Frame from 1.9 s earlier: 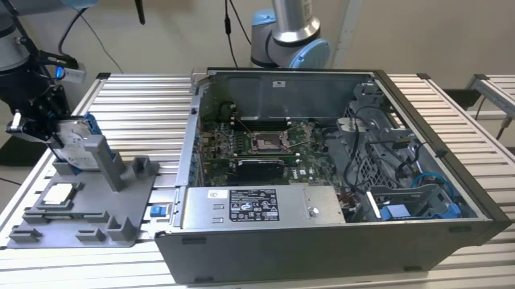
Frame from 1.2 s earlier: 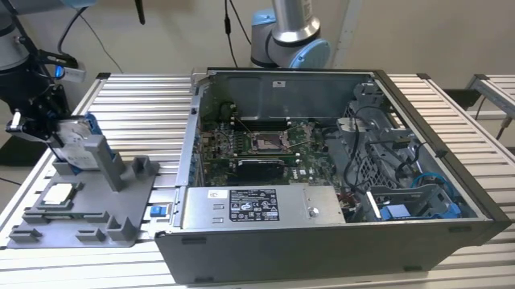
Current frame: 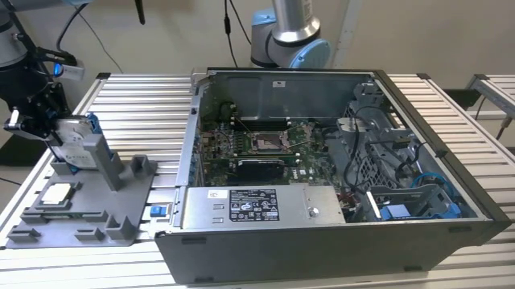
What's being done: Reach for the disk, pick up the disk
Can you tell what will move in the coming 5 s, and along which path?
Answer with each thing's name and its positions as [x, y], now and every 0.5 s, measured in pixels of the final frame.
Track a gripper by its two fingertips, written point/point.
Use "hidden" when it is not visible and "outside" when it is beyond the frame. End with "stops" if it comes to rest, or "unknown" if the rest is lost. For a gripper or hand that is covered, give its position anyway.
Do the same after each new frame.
hard disk in blue caddy: [79, 144] [78, 143] [78, 141] [77, 140] [75, 138] [74, 135] [72, 133] [68, 128] [63, 121] [59, 114] [54, 105]
gripper: [63, 150]/[63, 150] [63, 150]/[63, 150] [64, 146]/[64, 146] [62, 146]/[62, 146] [60, 143]/[60, 143] [59, 141]/[59, 141] [57, 138]/[57, 138] [53, 135]/[53, 135] [46, 128]/[46, 128] [41, 121]/[41, 121] [37, 114]/[37, 114]

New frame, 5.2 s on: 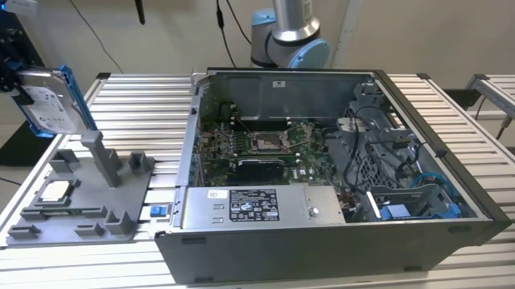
hard disk in blue caddy: [52, 102] [48, 94] [43, 86] [39, 78] [34, 67] [28, 56] [22, 45] [17, 36] [13, 27] [13, 27] [19, 27]
gripper: [35, 111]/[35, 111] [30, 102]/[30, 102] [25, 94]/[25, 94] [19, 85]/[19, 85] [13, 75]/[13, 75] [5, 64]/[5, 64] outside outside outside outside outside

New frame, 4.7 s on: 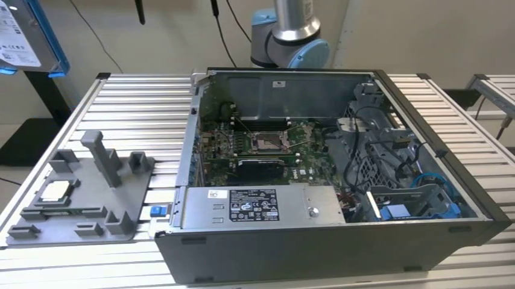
hard disk in blue caddy: [14, 27] [23, 27] [35, 27] [52, 27] [67, 27] [82, 27] [97, 27] [112, 27] [125, 27] [140, 27] [151, 27]
gripper: outside outside [9, 30]/[9, 30] [26, 30]/[26, 30] [43, 29]/[43, 29] [59, 29]/[59, 29] [75, 29]/[75, 29] [91, 29]/[91, 29] [106, 29]/[106, 29] [120, 28]/[120, 28] [132, 28]/[132, 28]

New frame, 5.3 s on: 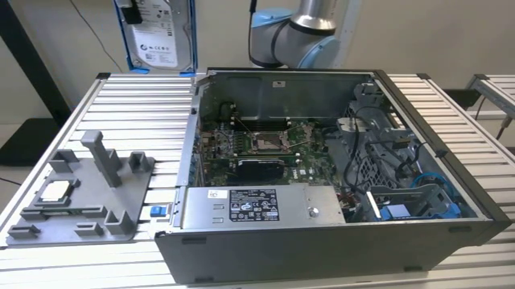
hard disk in blue caddy: [157, 27] [164, 27] [170, 27] [177, 27] [178, 26] [180, 26] [181, 26] [182, 26] [187, 26] [193, 26] [201, 25]
gripper: [138, 28]/[138, 28] [146, 28]/[146, 28] [153, 28]/[153, 28] [159, 28]/[159, 28] [163, 28]/[163, 28] [164, 28]/[164, 28] [164, 28]/[164, 28] [164, 28]/[164, 28] [168, 28]/[168, 28] [175, 28]/[175, 28] [183, 28]/[183, 28]

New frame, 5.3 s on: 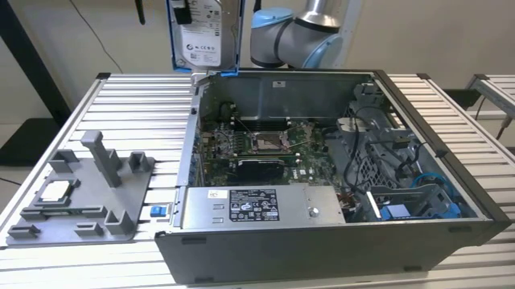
hard disk in blue caddy: [206, 25] [213, 25] [220, 25] [227, 25] [234, 25] [244, 25] [254, 24] [263, 24] [273, 23] [286, 23] [299, 22]
gripper: [187, 27]/[187, 27] [193, 27]/[193, 27] [198, 27]/[198, 27] [204, 27]/[204, 27] [213, 27]/[213, 27] [224, 27]/[224, 27] [234, 27]/[234, 27] [241, 26]/[241, 26] [251, 26]/[251, 26] [264, 25]/[264, 25] [278, 23]/[278, 23]

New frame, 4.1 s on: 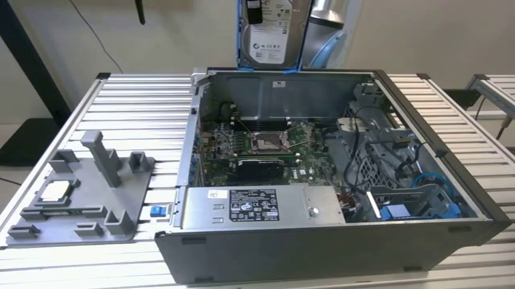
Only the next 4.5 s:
hard disk in blue caddy: [275, 23] [289, 23] [302, 22] [314, 22] [325, 22] [335, 22] [346, 23] [356, 24] [366, 25] [376, 26]
gripper: [254, 26]/[254, 26] [267, 24]/[267, 24] [281, 23]/[281, 23] [294, 23]/[294, 23] [305, 23]/[305, 23] [316, 23]/[316, 23] [325, 23]/[325, 23] [336, 22]/[336, 22] [347, 22]/[347, 22] [355, 23]/[355, 23]

